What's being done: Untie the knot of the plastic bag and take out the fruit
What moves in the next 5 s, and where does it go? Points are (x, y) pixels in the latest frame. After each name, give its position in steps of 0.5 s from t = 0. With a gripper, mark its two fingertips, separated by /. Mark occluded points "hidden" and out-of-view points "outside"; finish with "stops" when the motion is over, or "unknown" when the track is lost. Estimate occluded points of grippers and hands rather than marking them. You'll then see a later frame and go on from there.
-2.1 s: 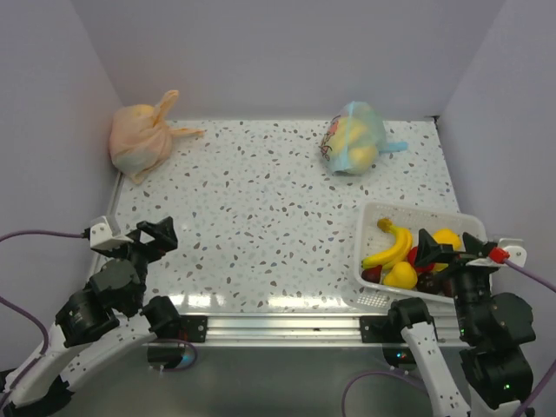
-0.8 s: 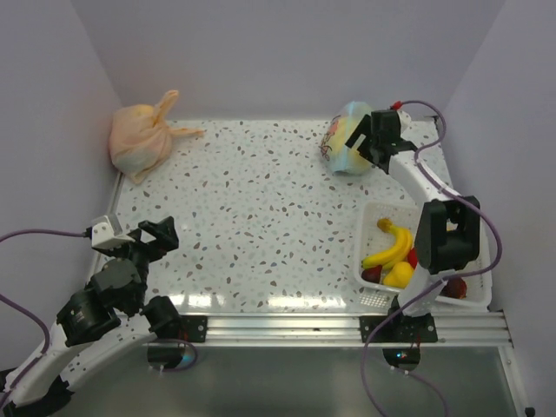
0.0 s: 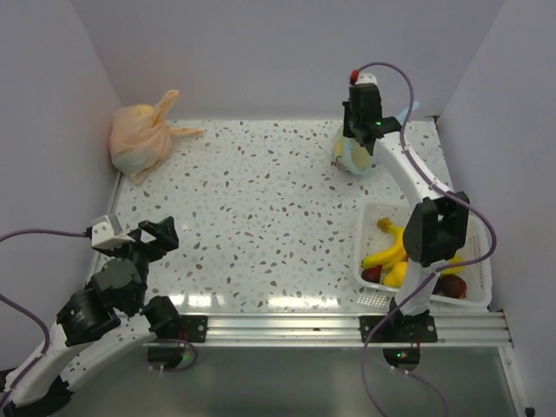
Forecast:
light blue plastic bag: (361, 142) (298, 196) (270, 198) (272, 206) (266, 212) (256, 247) (260, 253) (261, 253) (260, 253) (258, 251) (255, 235)
robot's left gripper: (141, 227)/(170, 216) (141, 227)/(171, 216) (142, 227)/(171, 217) (145, 227)/(175, 217) (146, 226)/(177, 216) (146, 222)/(178, 215) (191, 214)/(224, 214) (227, 210)/(259, 211) (232, 218)/(260, 214) (249, 227)/(249, 227) (223, 198)/(223, 198)
robot's right gripper: (351, 128)/(351, 128) (280, 221)/(283, 216) (248, 239)/(268, 213) (275, 183)/(305, 178) (268, 200)/(268, 200) (257, 246)/(258, 242) (265, 260)/(277, 246) (276, 267)/(276, 267) (276, 268)/(276, 268) (277, 267)/(277, 267) (294, 256)/(295, 256)

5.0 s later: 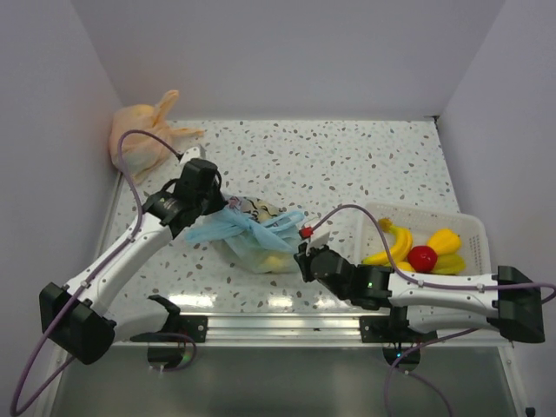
light blue plastic bag: (256, 235) (242, 235) (240, 235) (258, 231) (254, 230) (254, 231) (264, 232) (263, 231) (262, 231) (262, 231) (263, 224)
robot's left gripper: (223, 198)/(223, 198) (221, 200)/(221, 200) (219, 200)/(219, 200) (206, 197)/(206, 197) (220, 192)/(220, 192) (219, 193)/(219, 193) (216, 199)/(216, 199) (204, 190)/(230, 185) (228, 190)/(256, 194) (230, 185)/(257, 198) (245, 189)/(250, 191)
robot's right gripper: (294, 256)/(295, 256) (240, 241)/(260, 226) (258, 237)/(259, 237) (325, 240)/(325, 240) (288, 237)/(316, 221) (277, 241)/(289, 229) (317, 211)/(318, 210) (299, 216)/(299, 215) (293, 208)/(293, 208) stops

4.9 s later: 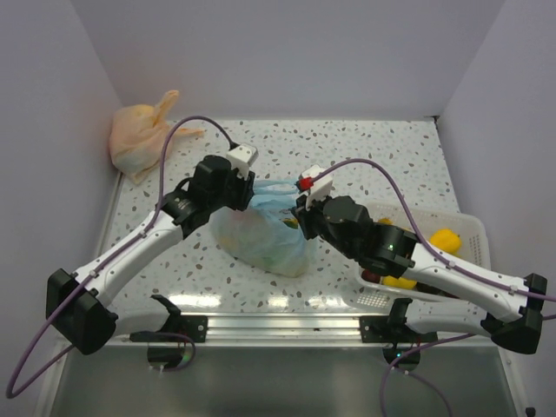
light blue plastic bag: (262, 228) (265, 197) (264, 225) (266, 232) (273, 236) (275, 237) (276, 237) (280, 236) (269, 233) stops
yellow banana bunch: hidden hidden (266, 225) (274, 247) (283, 252) (285, 252) (285, 251) (275, 243) (266, 236) (267, 231) (264, 235)
green apple: hidden hidden (280, 228) hidden hidden hidden (286, 243) (283, 238) (282, 239) (278, 236) hidden
orange-green mango: hidden hidden (242, 222) hidden hidden hidden hidden hidden (243, 227) (245, 236) (245, 237)
robot's left gripper: (245, 189)/(253, 193) (211, 137)/(211, 137) (211, 209)/(211, 209) (211, 234)/(212, 233) (179, 180)/(210, 184) (258, 192)/(284, 211) (252, 229)/(274, 251) (231, 212)/(250, 219) (216, 206)/(216, 206) (214, 197)/(214, 197) (217, 205)/(217, 205)
robot's right gripper: (292, 209)/(292, 209) (319, 183)/(319, 182) (309, 230)/(309, 230) (314, 259)/(314, 259) (328, 265)/(329, 265) (327, 260)/(328, 260) (326, 258)/(326, 258) (324, 256)/(324, 256) (322, 249)/(322, 249) (302, 212)/(327, 199) (265, 225)/(276, 214)

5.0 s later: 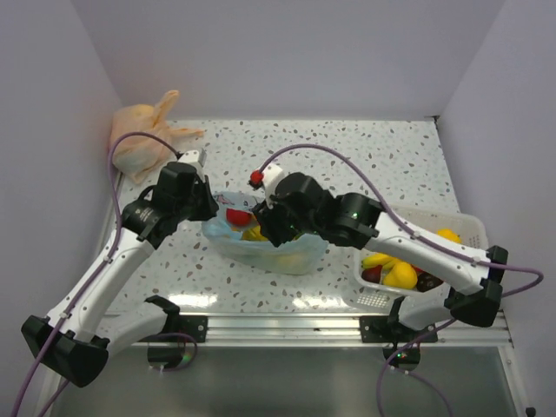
light blue plastic bag: (265, 233) (264, 238) (263, 243) (265, 248) (264, 248) (265, 248) (263, 248) (260, 248) (264, 244) stops
yellow banana bunch: (264, 235) (268, 247) (269, 249) (267, 249) (265, 249) (263, 249) (247, 244) (233, 224) (299, 174) (414, 202) (451, 236)
green apple: hidden hidden hidden hidden (279, 243) (277, 246) (285, 241) (261, 241) (267, 247) (268, 242) (268, 242)
robot's left gripper: (217, 206)/(217, 206) (218, 224)/(218, 224) (218, 224)/(218, 224) (219, 221)/(219, 221) (220, 224)/(220, 224) (219, 224)/(219, 224) (215, 221)/(215, 221) stops
robot's right gripper: (262, 230)/(273, 220) (269, 305)/(272, 299) (256, 282)/(265, 266) (265, 249)/(276, 238) (246, 249)/(261, 235) (248, 246)/(251, 243) (238, 235)/(241, 234) (229, 216)/(231, 214) (297, 172)/(302, 169) (379, 204)/(384, 203) (416, 212)/(427, 217)

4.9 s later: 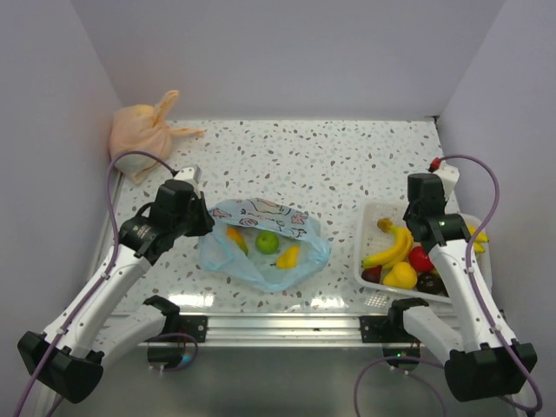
yellow banana bunch: (452, 236) (443, 231) (440, 227) stops
green apple: (268, 242) (268, 242) (268, 242) (268, 242) (271, 243) (270, 245) (265, 218) hidden (378, 234) (380, 240) hidden
robot's right gripper: (417, 213)/(422, 215) (389, 187)/(422, 196) (304, 199)/(332, 187) (240, 254)/(260, 233) (257, 242)/(278, 230) (256, 243)/(268, 236) (247, 225)/(261, 213) (323, 187)/(345, 180) (365, 218)/(394, 219) (332, 201)/(363, 194) (248, 236)/(269, 216)

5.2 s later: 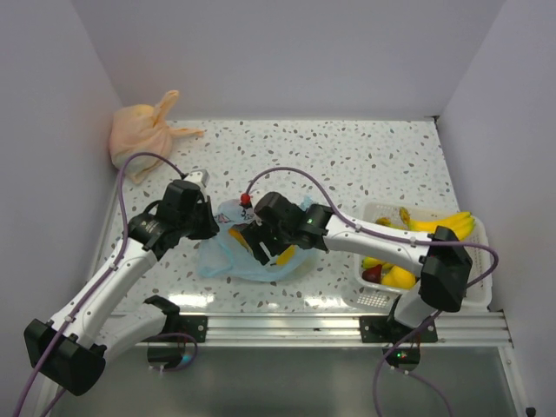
orange-green mango: (235, 240) (250, 245) (252, 248) (250, 249) (257, 252) (264, 244) (274, 218) (288, 189) hidden (392, 228) (392, 228)
robot's left gripper: (218, 228)/(218, 228) (221, 231)/(221, 231) (227, 232)/(227, 232) (223, 223)/(223, 223) (221, 231)/(221, 231) (209, 225)/(209, 225) (212, 212)/(212, 212) (210, 212)/(210, 212) (209, 213)/(209, 213) (211, 219)/(211, 219) (213, 219)/(213, 219)
robot's right gripper: (256, 256)/(274, 240) (284, 271)/(308, 256) (276, 249)/(301, 234) (242, 246)/(265, 234) (235, 254)/(252, 244) (252, 252)/(267, 240) (238, 221)/(254, 207) (294, 182)/(317, 171) (370, 212)/(393, 213) (361, 210)/(394, 214) (308, 177)/(337, 166)

